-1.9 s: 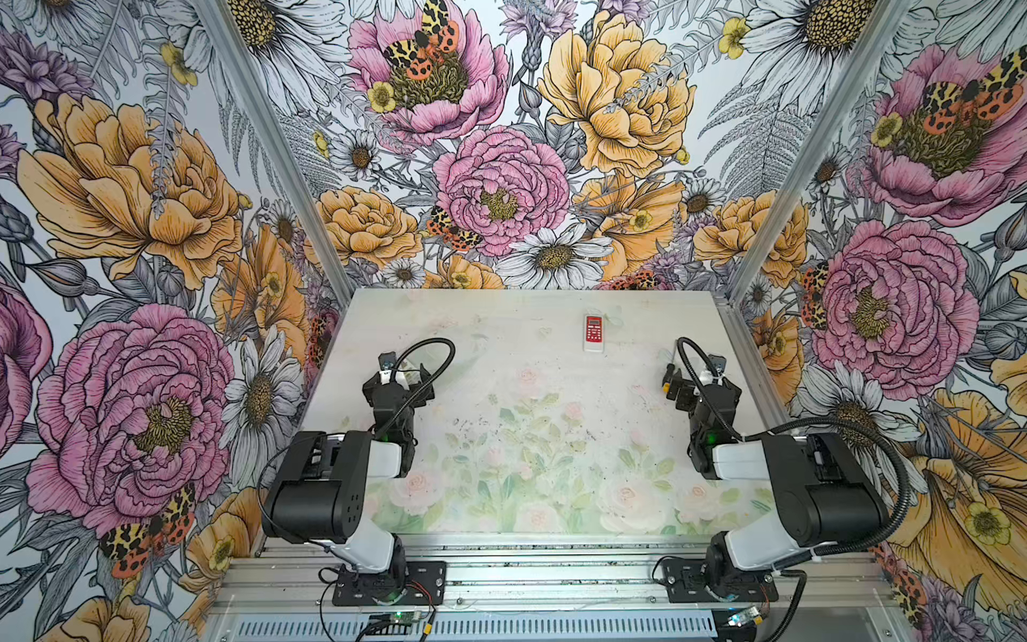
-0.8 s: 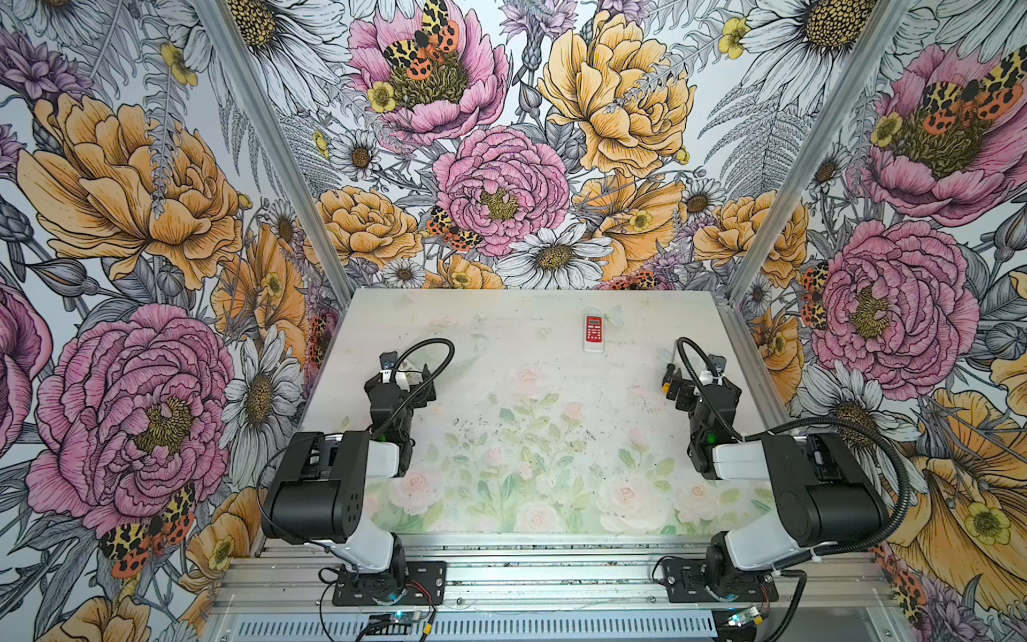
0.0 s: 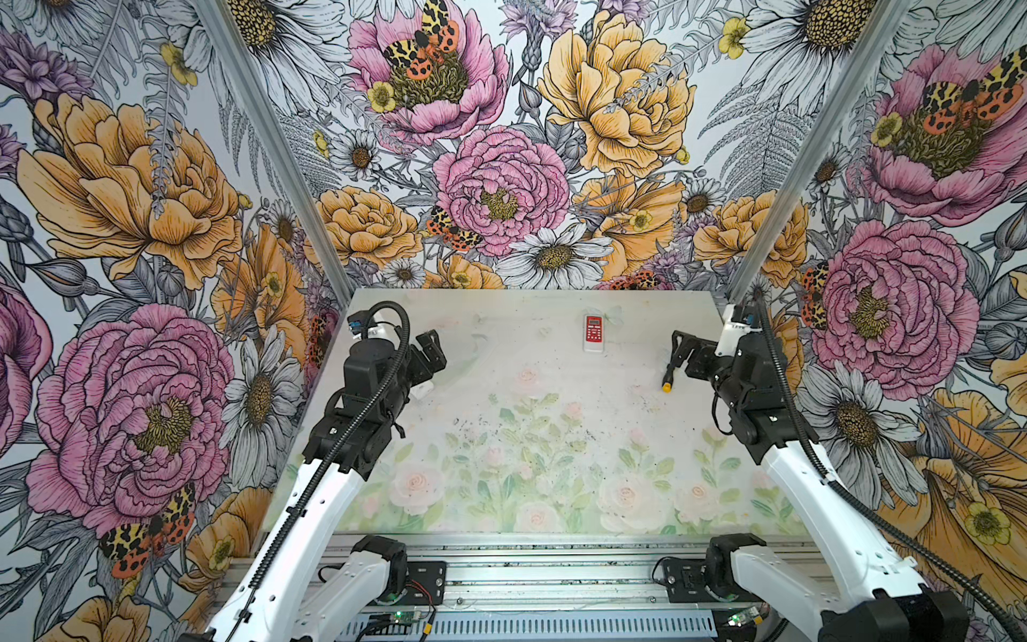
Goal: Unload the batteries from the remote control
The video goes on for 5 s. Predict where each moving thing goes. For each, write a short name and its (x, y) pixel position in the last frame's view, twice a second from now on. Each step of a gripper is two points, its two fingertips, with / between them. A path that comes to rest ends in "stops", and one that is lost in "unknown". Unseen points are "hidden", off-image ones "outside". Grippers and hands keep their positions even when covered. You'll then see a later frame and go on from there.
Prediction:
white remote control: (411, 379) (411, 379) (411, 379) (411, 379) (418, 383) (443, 382) (500, 365) (511, 367) (518, 369) (525, 371) (541, 370)
white battery cover: (424, 390) (424, 390) (424, 390) (424, 390) (431, 395) (456, 395) (513, 377) (524, 379) (531, 382) (539, 384) hidden
left gripper: (401, 337)/(435, 332) (400, 379)/(424, 362) (394, 382)/(427, 357) (395, 382)/(427, 358) (402, 387)/(431, 365) (428, 390)/(453, 370) (488, 373)/(509, 352) (500, 378)/(520, 355) (507, 380)/(527, 355) (508, 380)/(530, 346) (519, 377)/(540, 339)
right gripper: (674, 334)/(672, 366) (623, 374)/(633, 396) (559, 397)/(577, 418) (539, 404)/(559, 423) (535, 404)/(555, 424) (534, 406)/(553, 426) (529, 390)/(551, 416) (525, 382)/(545, 406) (524, 377)/(543, 401) (533, 379)/(551, 402) (552, 379)/(567, 393)

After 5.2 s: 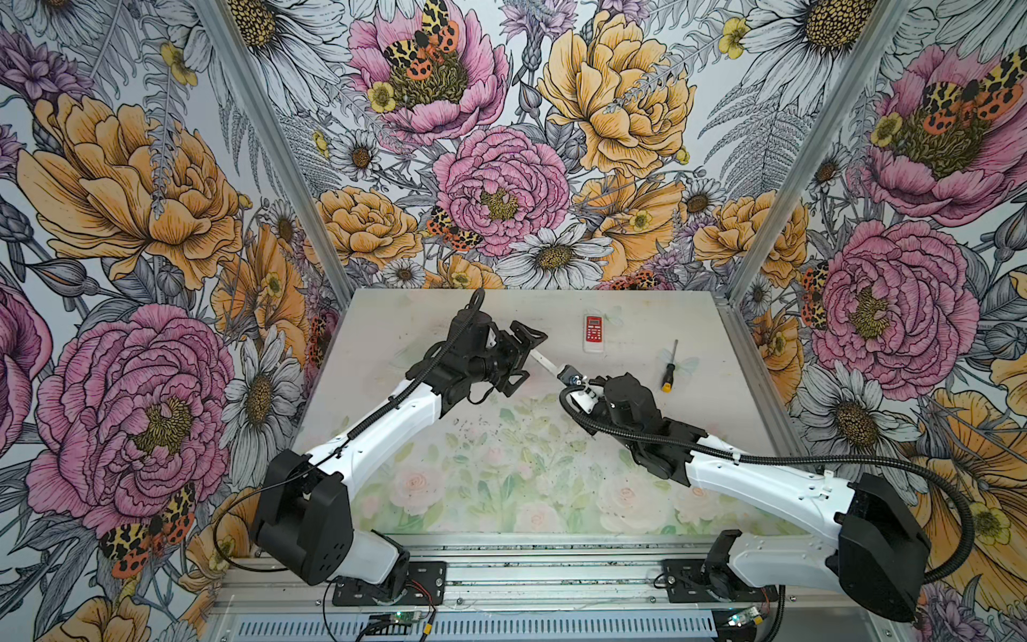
white remote control: (552, 368) (540, 388) (537, 395) (524, 383) (508, 377) (502, 376) (507, 374) stops
left gripper: (528, 374)/(547, 337) (528, 390)/(541, 365) (522, 395)/(533, 376) (507, 387)/(516, 367) (491, 380)/(500, 357) (486, 382)/(494, 356) (491, 379)/(497, 353) stops
right gripper: (565, 377)/(578, 385) (556, 389)/(550, 403) (554, 397)/(546, 412) (570, 375)/(557, 411) (566, 355)/(588, 391) (538, 377)/(568, 414) (528, 380)/(551, 410) (525, 379)/(544, 404) (526, 379)/(542, 401) stops

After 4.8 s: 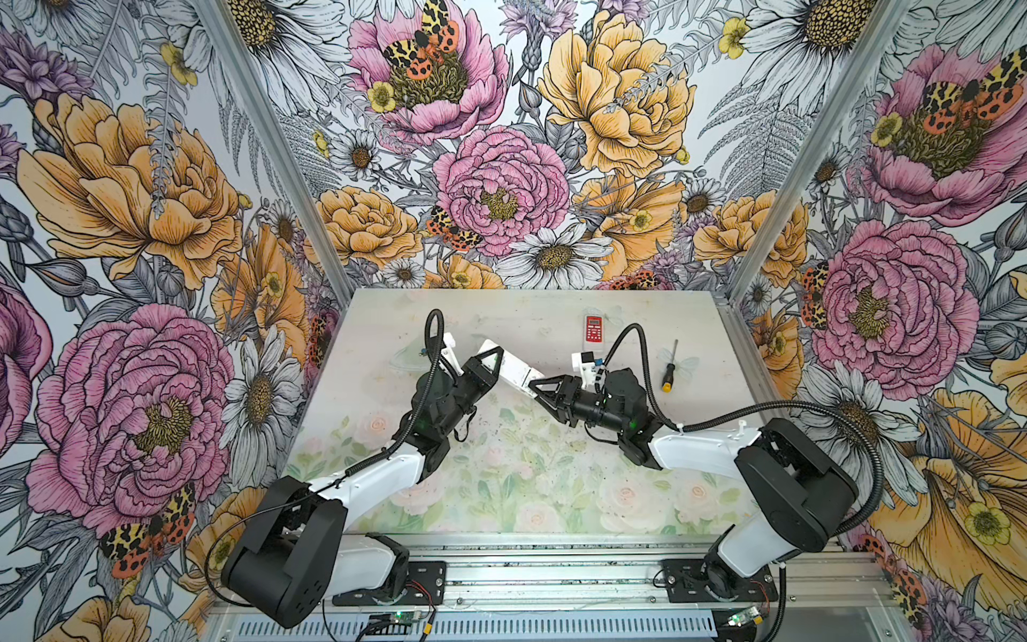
white remote control: (512, 368) (507, 374) (505, 379) (504, 380) (504, 382) (505, 386) (510, 396) (516, 406) (520, 424) (509, 435) (509, 435)
white battery cover: (531, 382) (526, 388) (525, 392) (523, 393) (524, 392) (530, 387) hidden hidden (608, 438) stops
left gripper: (496, 374)/(502, 348) (491, 380)/(497, 355) (491, 384)/(497, 360) (489, 387)/(496, 361) (489, 389)/(496, 365) (491, 392)/(497, 368) (497, 402)/(503, 378) (503, 412)/(509, 388) (512, 419)/(517, 393) (481, 414)/(475, 393) (478, 393)/(470, 371)
right gripper: (528, 384)/(539, 398) (530, 385)/(538, 396) (528, 387)/(536, 397) (526, 388)/(534, 398) (525, 390)/(533, 398) (534, 390)/(541, 399) (563, 408)/(572, 417) (593, 427)/(604, 436) (597, 427)/(621, 440) (660, 388)/(685, 403) (661, 374)/(684, 385)

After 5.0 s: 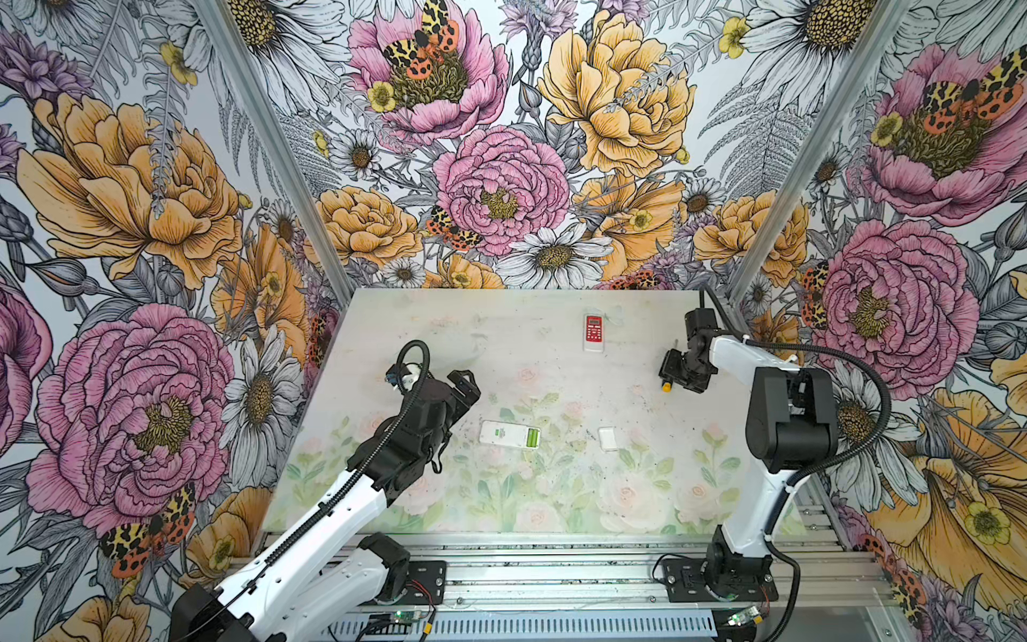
black and orange screwdriver: (669, 368) (648, 370) (626, 372) (593, 398) (560, 437) (545, 441) (538, 435) (548, 422) (562, 409) stops
left gripper: (478, 393)/(470, 371) (480, 382)/(481, 361) (482, 370)/(492, 351) (496, 395)/(513, 364) (498, 426)/(512, 388) (515, 434)/(522, 404) (517, 427)/(525, 412) (521, 425)/(533, 403) (527, 425)/(543, 391) stops
right gripper: (661, 374)/(684, 385) (642, 377)/(660, 387) (624, 381)/(635, 389) (594, 407)/(604, 417) (565, 444)/(576, 457) (547, 443)/(558, 456) (540, 438)/(551, 450) (549, 421)/(557, 434) (561, 400)/(565, 415) stops

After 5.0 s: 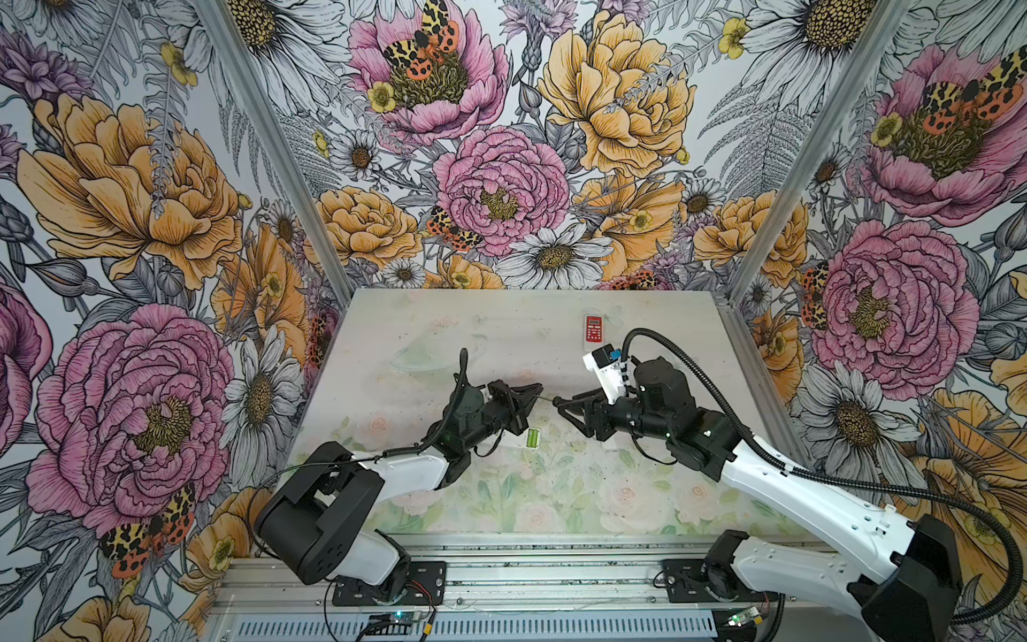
black and orange screwdriver: (563, 404) (565, 403) (567, 404) (569, 404) (596, 406) (612, 407) (617, 409) stops
left gripper: (526, 424)/(544, 385) (528, 422)/(546, 384) (535, 414)/(541, 376) (541, 406)/(537, 369) (507, 395)/(509, 369) (497, 403)/(506, 377) (510, 424)/(522, 389) (523, 446)/(539, 401) (521, 453)/(539, 404) (510, 452)/(527, 401) (499, 451)/(518, 398)
right gripper: (562, 400)/(565, 412) (562, 398)/(562, 411) (562, 399)/(564, 411) (563, 401)/(566, 411) (586, 401)/(590, 412) (600, 402)/(604, 413) (604, 404)/(609, 415) stops

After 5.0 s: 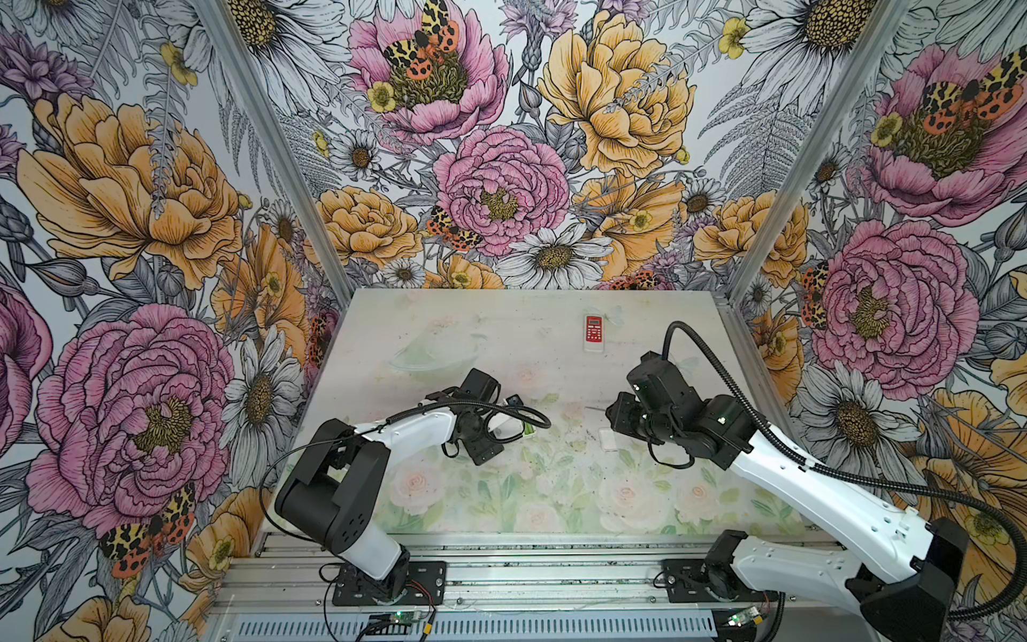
white remote control: (505, 425) (504, 422) (515, 438) (526, 450) stops
black and orange screwdriver: (621, 412) (621, 412) (611, 424) (583, 434) (573, 441) (570, 443) stops
left gripper: (499, 451)/(518, 398) (494, 445)/(518, 400) (502, 457)/(528, 416) (514, 467)/(524, 434) stops
right gripper: (607, 408)/(611, 419) (607, 409)/(611, 421) (599, 421)/(603, 430) (572, 430)/(575, 441) (562, 436)/(566, 448) (560, 438)/(563, 451) (559, 438)/(563, 451) (555, 438)/(559, 451) stops

